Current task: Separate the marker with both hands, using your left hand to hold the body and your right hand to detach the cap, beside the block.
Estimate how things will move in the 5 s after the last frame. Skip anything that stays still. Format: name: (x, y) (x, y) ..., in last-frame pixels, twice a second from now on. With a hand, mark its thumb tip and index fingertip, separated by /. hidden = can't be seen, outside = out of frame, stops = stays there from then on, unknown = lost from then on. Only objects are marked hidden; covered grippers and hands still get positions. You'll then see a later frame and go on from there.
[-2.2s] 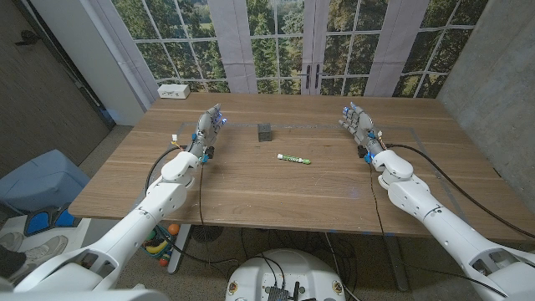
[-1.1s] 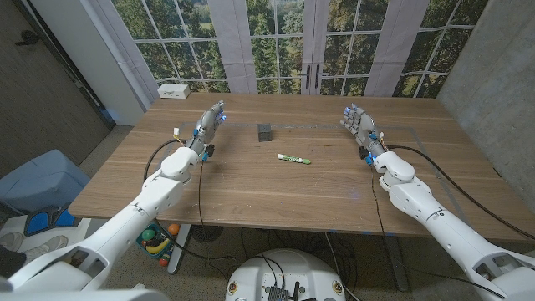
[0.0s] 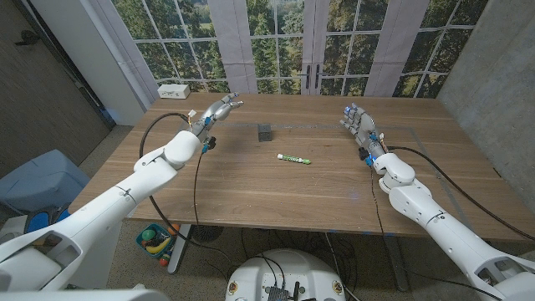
left robot hand: (243, 103)/(238, 94) (252, 105)/(247, 94) (262, 110)/(259, 95) (272, 117)/(271, 100) (275, 123)/(278, 106) (278, 129)/(285, 112) (279, 133)/(287, 116) (279, 139)/(289, 122) (278, 142)/(288, 129) (278, 145)/(288, 133) (278, 149)/(288, 137)

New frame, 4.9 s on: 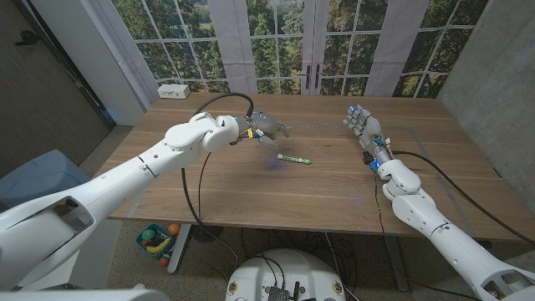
left robot hand: (278, 148)/(288, 136) (278, 152)/(288, 141) (278, 155)/(288, 143) (280, 156)/(289, 145) (280, 156)/(289, 148) (281, 157)/(289, 151) stops

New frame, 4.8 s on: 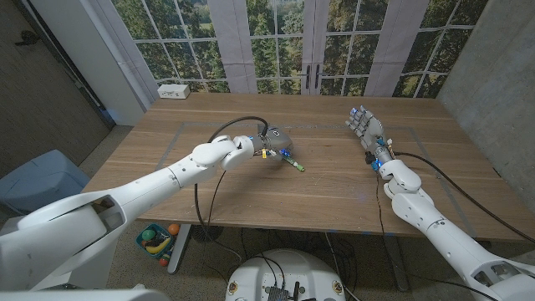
green and white marker body: (290, 161) (288, 160) (286, 160) (286, 155) (287, 144) (287, 136) (287, 130) (287, 123) (287, 118) (287, 113) (287, 110)
green marker cap: (301, 168) (298, 169) (294, 169) (294, 164) (296, 152) (298, 143) (298, 135) (300, 127) (300, 120) (300, 113) (300, 109)
left robot hand: (283, 159)/(288, 155) (282, 158)/(287, 154) (280, 156)/(285, 153) (280, 151)/(285, 148) (280, 140)/(285, 138) (281, 134)/(286, 131) (281, 129)/(285, 126) (282, 124)/(286, 120) (282, 119)/(286, 114) (282, 114)/(285, 109) (282, 111)/(285, 106)
right robot hand: (346, 122)/(354, 110) (347, 122)/(354, 110) (347, 121)/(354, 108) (348, 120)/(355, 108) (350, 119)/(355, 106) (350, 117)/(354, 104) (349, 115)/(352, 102) (348, 113)/(351, 100) (345, 109)/(349, 98) (343, 104)/(347, 96) (338, 103)/(343, 95)

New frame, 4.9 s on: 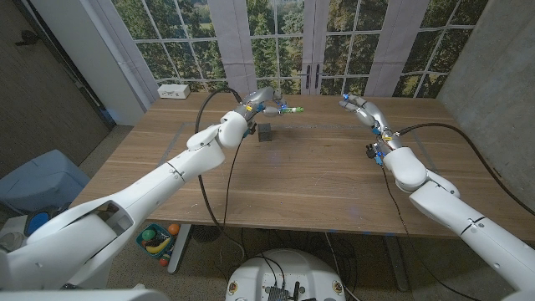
green and white marker body: (286, 110) (290, 110) (294, 111) (297, 113) (298, 113) stops
green marker cap: (299, 110) (303, 109) (307, 109) (309, 110) stops
left robot hand: (281, 111)/(284, 106) (286, 112)/(289, 106) (290, 113)/(293, 108) (291, 114)/(295, 109) (292, 115)/(296, 110) (293, 115)/(297, 110) stops
right robot hand: (339, 103)/(344, 95) (333, 105)/(338, 95) (329, 107)/(334, 96) (324, 110)/(330, 97) (319, 111)/(325, 97) (314, 112)/(318, 98) (312, 113)/(314, 99) (309, 114)/(310, 101) (309, 114)/(307, 105) stops

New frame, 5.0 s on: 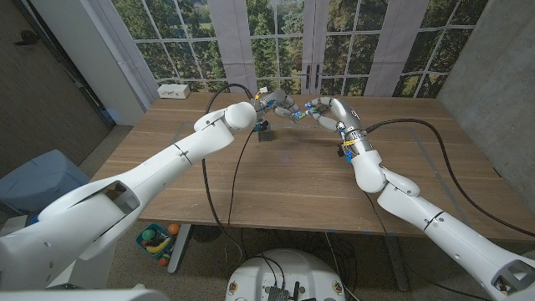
green and white marker body: (301, 115) (302, 115) (304, 114) (304, 114) (304, 114) (302, 114) (299, 115) (296, 117) (294, 120) (291, 125) (288, 133)
green marker cap: (313, 110) (315, 111) (317, 111) (321, 108) (324, 107) (328, 106) (334, 105) (336, 108) (337, 113) (337, 120) (337, 130)
left robot hand: (295, 117)/(299, 113) (295, 117)/(299, 112) (294, 117)/(299, 112) (294, 116)/(299, 112) (294, 116)/(299, 112) (293, 116)/(297, 112) (290, 117)/(294, 112) (287, 118)/(291, 113) (285, 121)/(289, 116) (282, 125)/(286, 120) (278, 134)/(283, 129)
right robot hand: (312, 113)/(308, 105) (315, 114)/(312, 108) (318, 114)/(316, 109) (322, 110)/(319, 106) (325, 110)/(322, 105) (330, 109)/(326, 104) (335, 108)/(331, 103) (338, 110)/(334, 105) (339, 116)/(335, 111) (339, 123)/(335, 118) (339, 132)/(334, 128)

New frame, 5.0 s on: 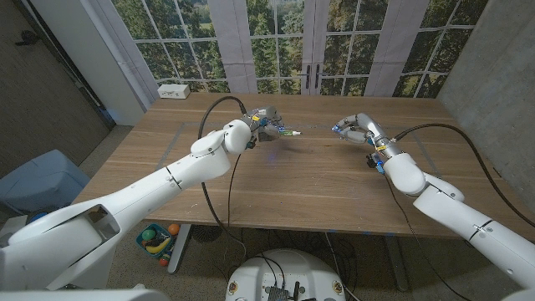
green and white marker body: (288, 133) (283, 139) (279, 145) (277, 150) (276, 153) stops
green marker cap: (337, 130) (337, 138) (337, 144) (337, 148) (337, 150) (337, 152) (340, 158) stops
left robot hand: (278, 134)/(283, 129) (274, 140)/(278, 135) (271, 145)/(274, 141) (268, 149)/(272, 146) (266, 150)/(271, 147) (265, 151)/(270, 148) (267, 151)/(271, 146) (270, 151)/(272, 142) (275, 148)/(274, 133) (279, 139)/(277, 120) (280, 128)/(275, 110)
right robot hand: (339, 132)/(334, 128) (339, 140)/(334, 136) (339, 146)/(334, 143) (338, 149)/(334, 146) (338, 151)/(334, 148) (337, 152)/(334, 148) (336, 154)/(335, 146) (335, 154)/(335, 143) (332, 150)/(335, 137) (330, 142)/(335, 129) (332, 128)/(336, 120)

